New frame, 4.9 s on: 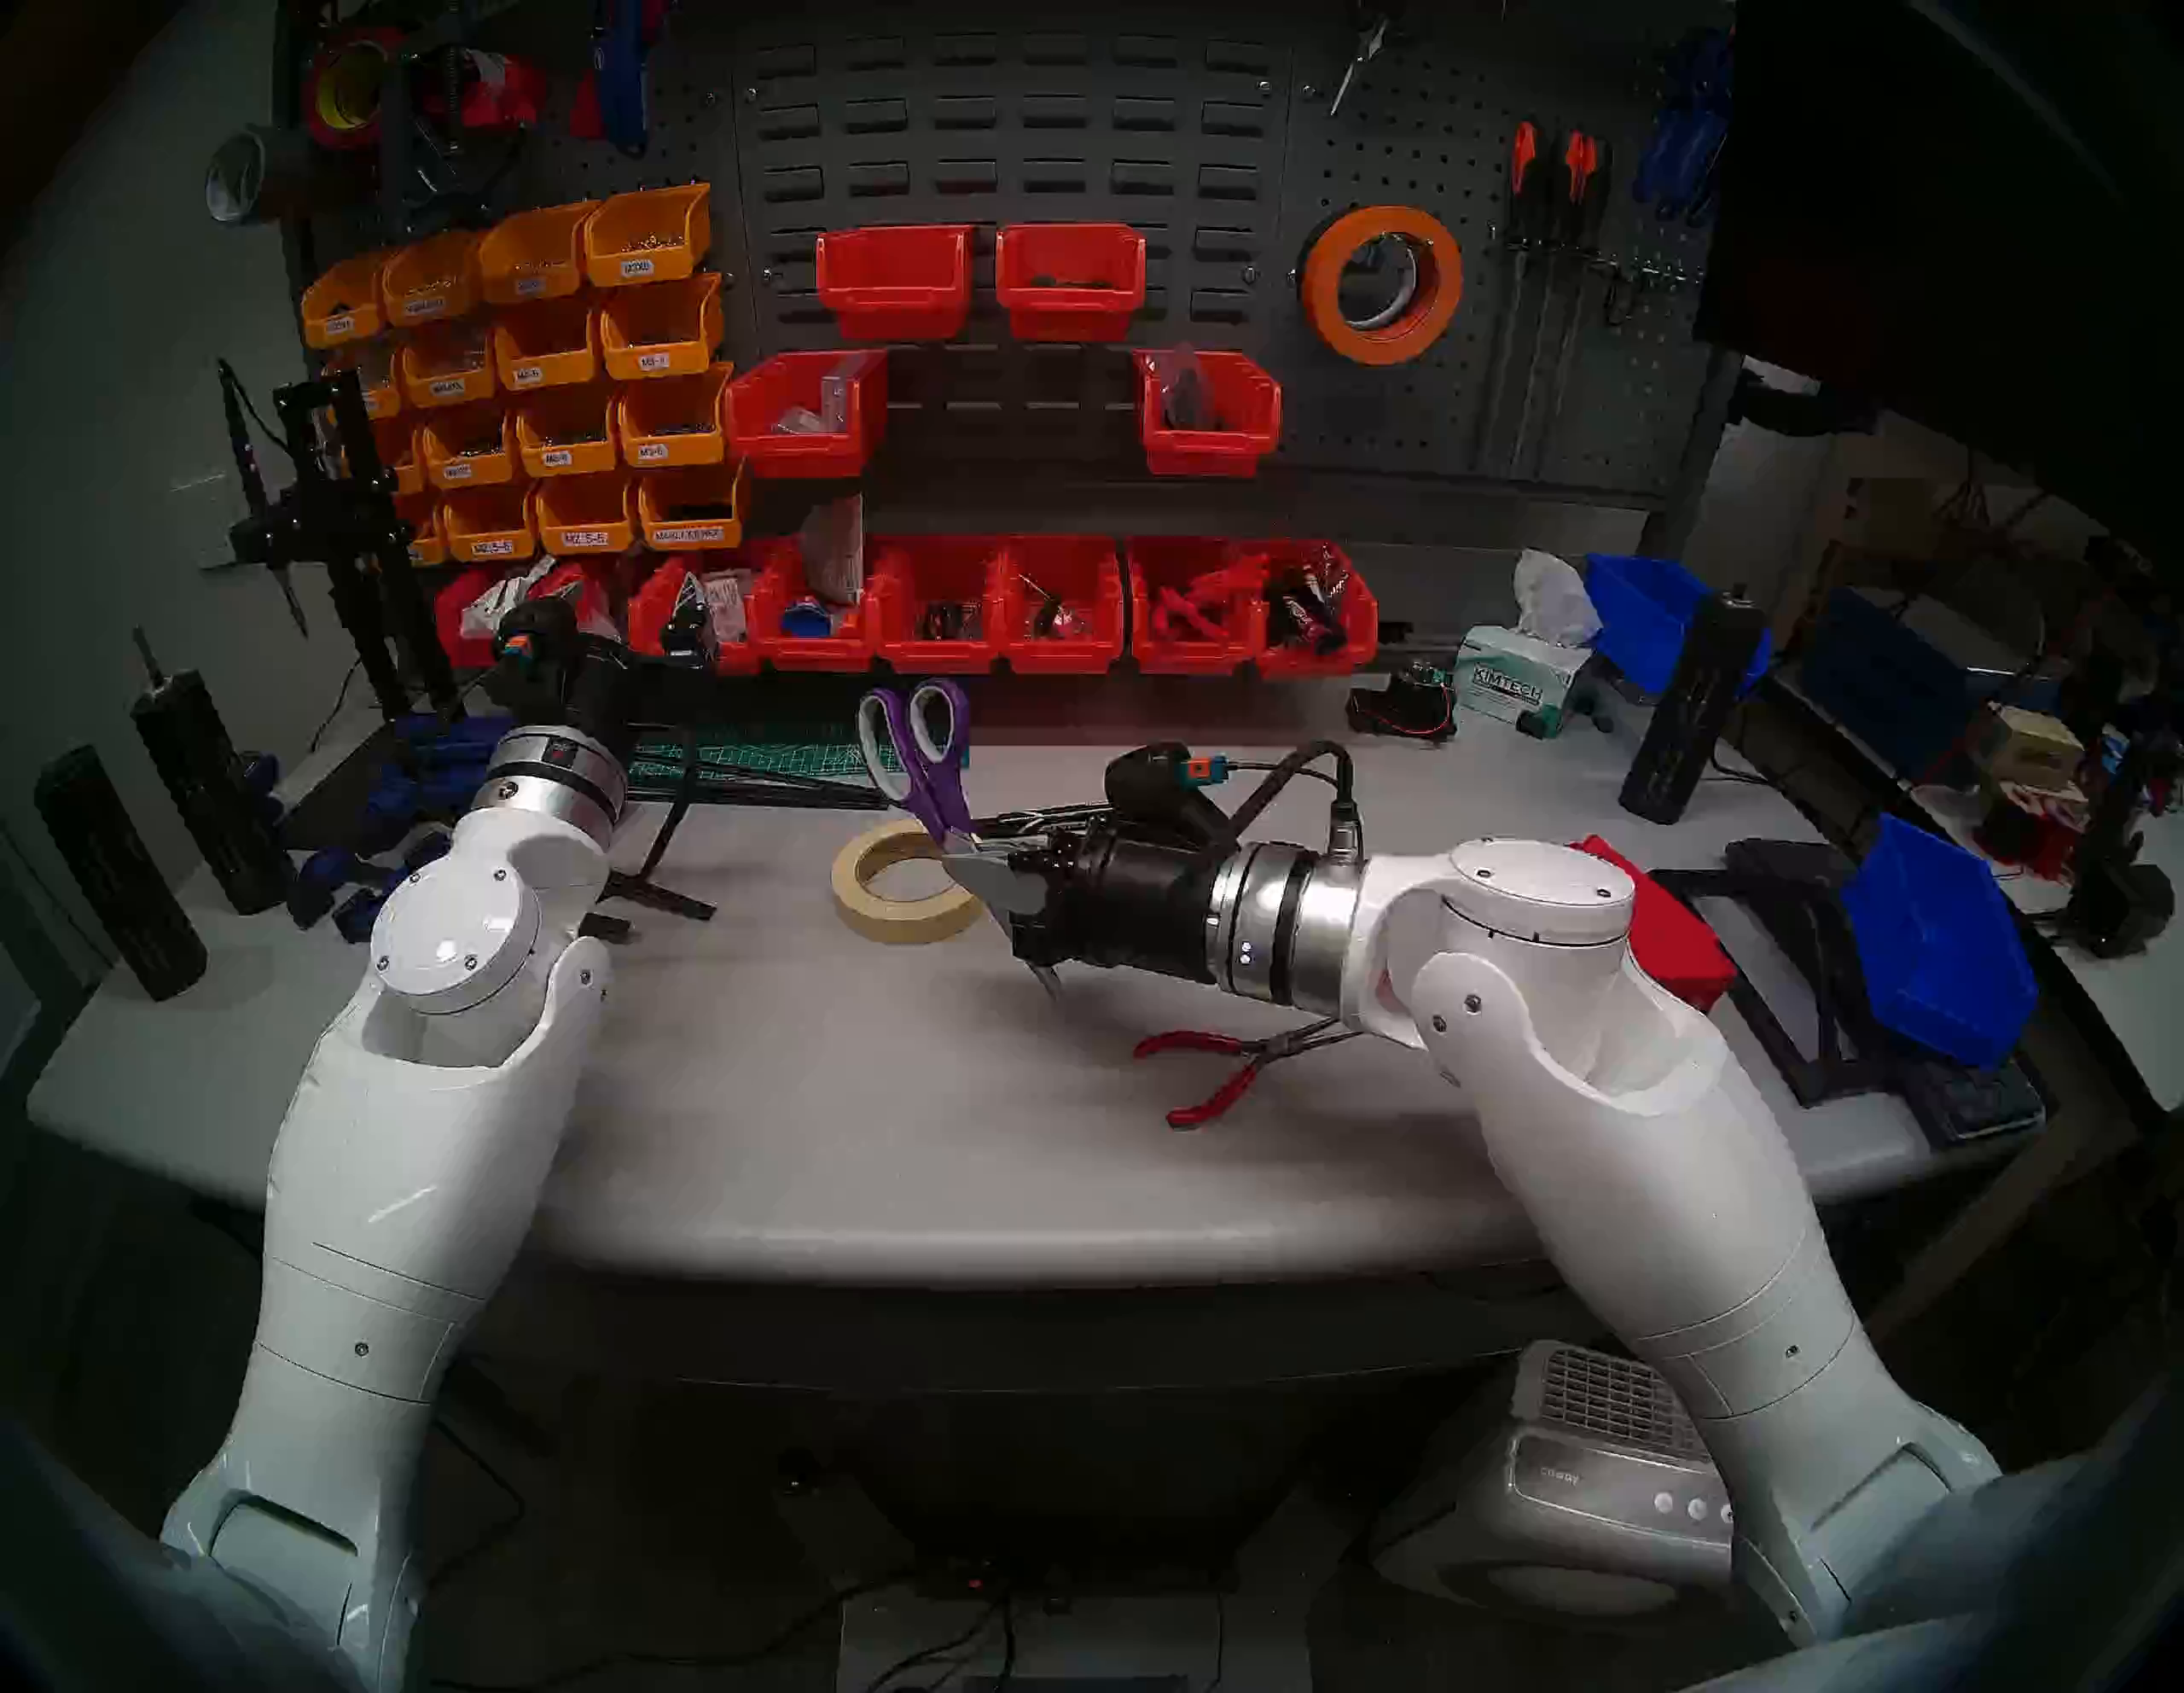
purple-handled scissors: (952, 816) (986, 775) (1017, 686) (1061, 601) (1123, 495) (1191, 416) (1266, 362) (1316, 399) (1320, 499) (1321, 492) (1338, 444)
robot's right gripper: (1011, 876)/(1009, 877) (1048, 832)/(1045, 833) (1078, 754)/(1076, 755) (1117, 680)/(1115, 681) (1182, 576)/(1179, 578) (1235, 502)/(1232, 503) (1304, 453)/(1301, 454) (1359, 467)/(1356, 468) (1360, 577)/(1358, 578) (1366, 548)/(1364, 549) (1382, 500)/(1379, 501)

